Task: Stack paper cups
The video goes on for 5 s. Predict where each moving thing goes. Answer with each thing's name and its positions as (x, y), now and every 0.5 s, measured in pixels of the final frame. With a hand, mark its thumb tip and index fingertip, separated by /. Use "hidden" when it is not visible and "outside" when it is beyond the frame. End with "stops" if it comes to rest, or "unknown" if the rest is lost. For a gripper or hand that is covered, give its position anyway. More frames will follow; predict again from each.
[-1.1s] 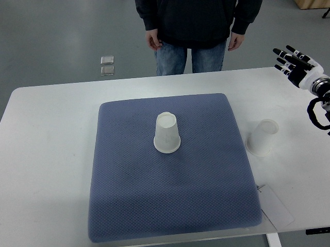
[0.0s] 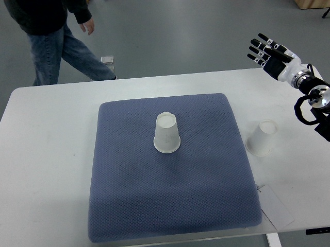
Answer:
white paper cup: (262, 138) (262, 138) (262, 138) (262, 138) (262, 138) (262, 138) (262, 138) (262, 138) (262, 138) (255, 120) (238, 77)
five-fingered robot hand: (265, 49)/(259, 34) (265, 52)/(257, 34) (261, 54)/(255, 31) (261, 56)/(257, 23) (281, 57)/(270, 25) (273, 92)/(253, 56) (269, 125)/(244, 93) (270, 141)/(245, 112) (269, 141)/(251, 119) (261, 121)/(248, 107) (247, 77)/(231, 61)

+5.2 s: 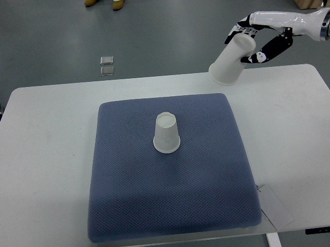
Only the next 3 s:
white paper cup: (232, 60) (181, 83) (162, 100) (162, 108) (165, 110) (166, 121) (167, 131)
five-fingered robot hand: (241, 60)/(225, 43) (189, 82)/(172, 67) (170, 98)/(151, 85) (169, 107)/(150, 96) (172, 110)/(153, 98) (189, 89)/(170, 67) (205, 68)/(186, 37)

